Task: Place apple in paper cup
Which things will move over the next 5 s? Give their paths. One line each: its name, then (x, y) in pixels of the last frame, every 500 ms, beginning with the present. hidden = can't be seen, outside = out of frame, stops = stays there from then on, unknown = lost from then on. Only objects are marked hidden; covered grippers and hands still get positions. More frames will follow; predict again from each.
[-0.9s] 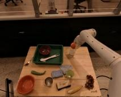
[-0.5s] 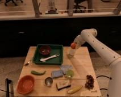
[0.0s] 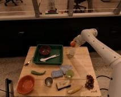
red apple: (73, 44) (73, 47) (73, 50) stops

